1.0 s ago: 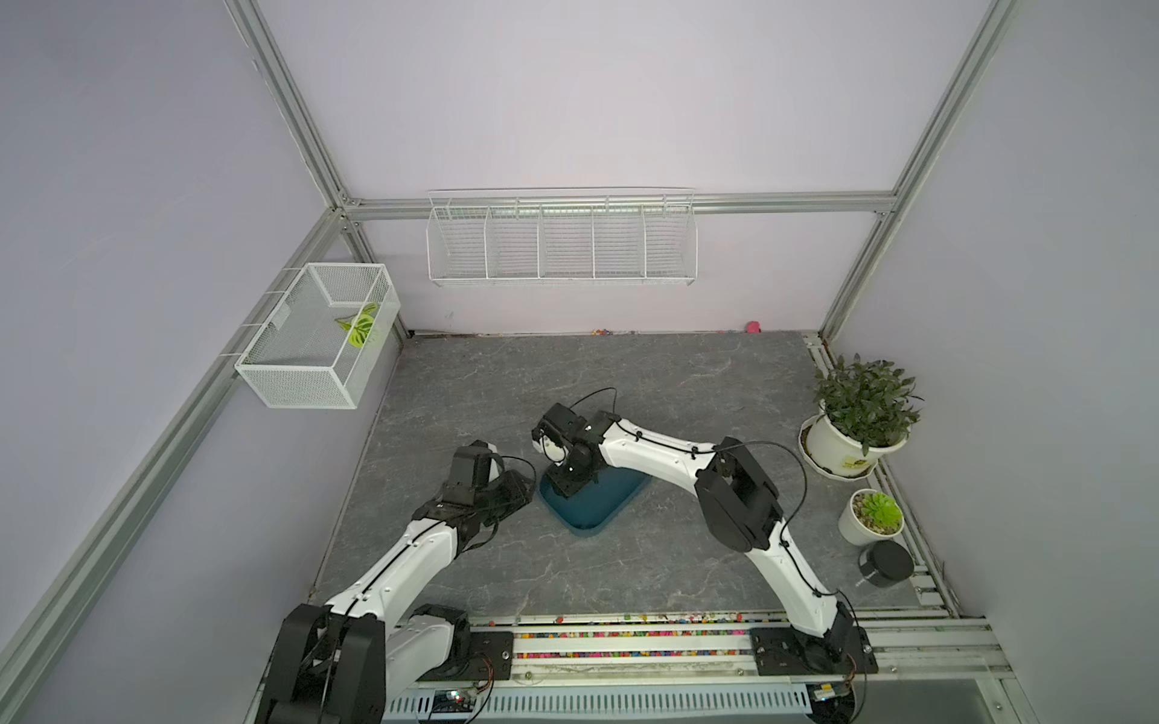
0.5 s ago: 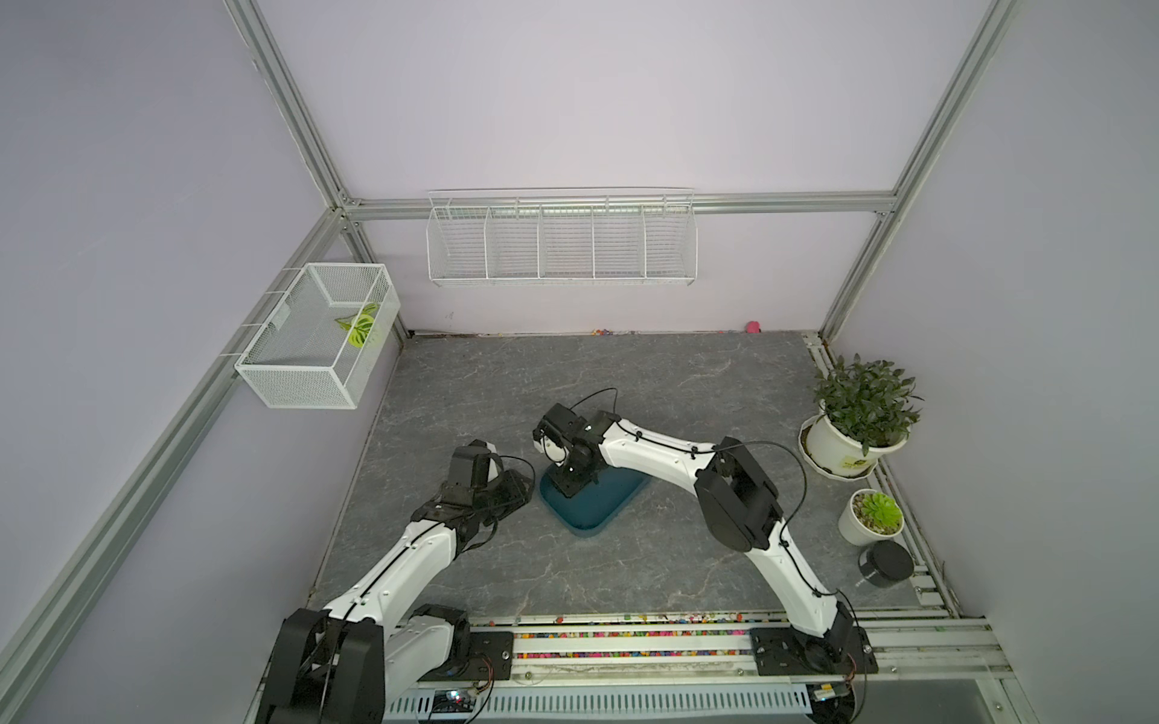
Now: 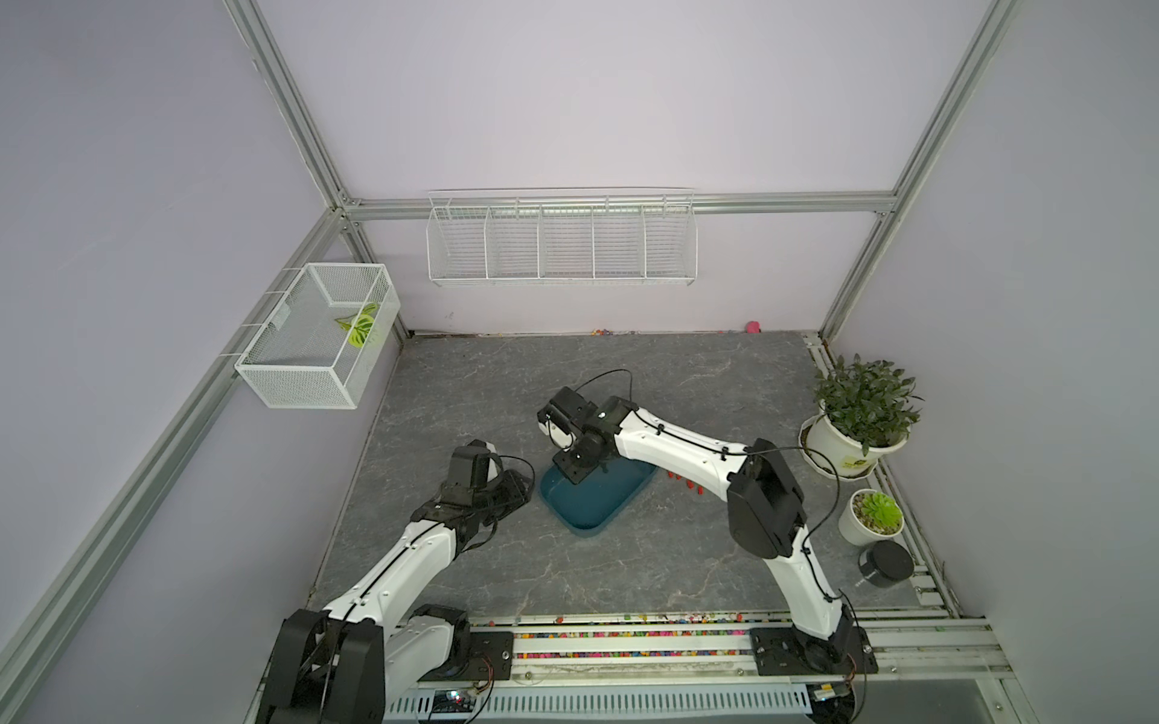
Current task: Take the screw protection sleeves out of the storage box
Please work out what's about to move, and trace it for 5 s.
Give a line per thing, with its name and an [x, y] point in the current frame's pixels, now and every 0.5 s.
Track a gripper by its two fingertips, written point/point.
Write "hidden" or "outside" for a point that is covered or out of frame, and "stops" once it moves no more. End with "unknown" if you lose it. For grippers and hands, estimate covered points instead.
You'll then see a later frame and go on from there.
left gripper: [531, 498]/[525, 485] [531, 497]/[525, 484] [531, 486]/[525, 473] [534, 466]/[528, 451] [534, 462]/[529, 447] [532, 465]/[527, 451] [532, 465]/[527, 451] [532, 465]/[527, 450] [532, 465]/[527, 449] [532, 464]/[527, 446] [533, 456]/[528, 435]
right gripper: [570, 480]/[574, 483] [616, 461]/[620, 465] [674, 480]/[678, 484] [677, 489]/[680, 492] [670, 491]/[674, 494] [668, 489]/[672, 492] [668, 489]/[672, 492] [671, 482]/[678, 492] [677, 474]/[685, 487] [684, 466]/[691, 480] [693, 456]/[701, 473]

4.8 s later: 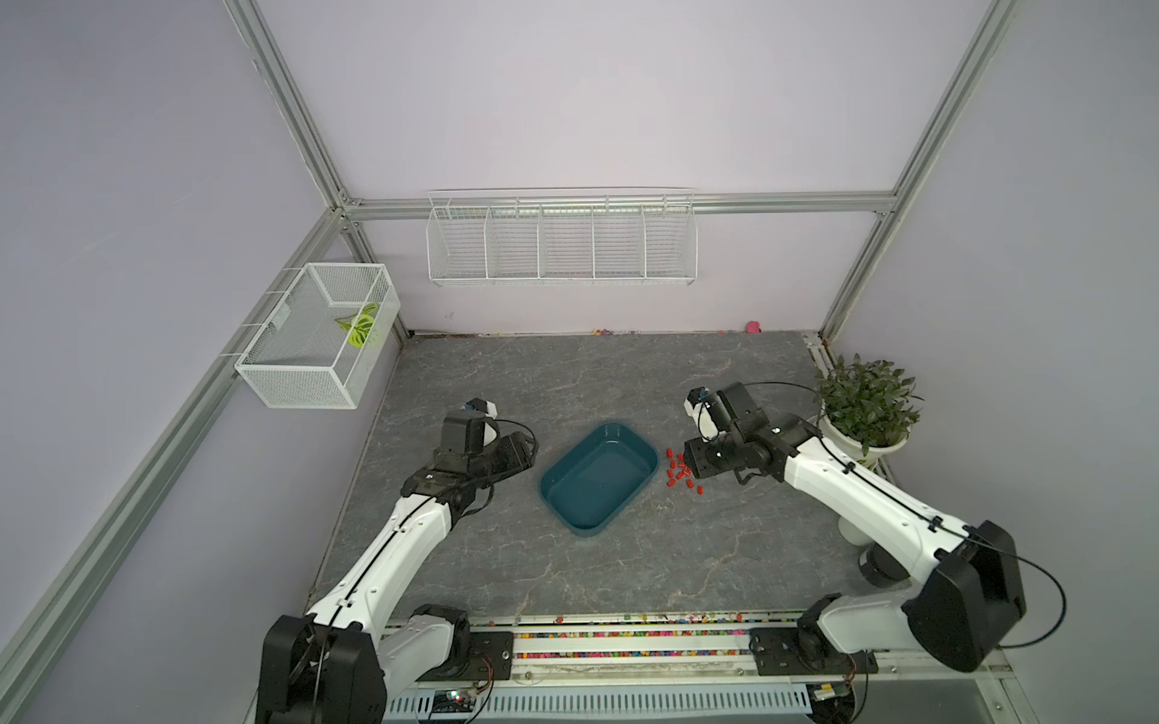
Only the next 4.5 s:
left gripper: [534, 462]/[529, 443] [531, 449]/[527, 424] [518, 446]/[510, 418] [498, 438]/[465, 433] [490, 434]/[440, 446] [495, 433]/[444, 442] [481, 433]/[430, 442] [479, 424]/[427, 434] stops
right gripper: [686, 462]/[694, 478] [703, 449]/[712, 467] [731, 436]/[738, 454] [749, 433]/[754, 451] [754, 437]/[760, 456] [755, 443]/[759, 464] [752, 443]/[753, 466] [745, 439]/[744, 464] stops

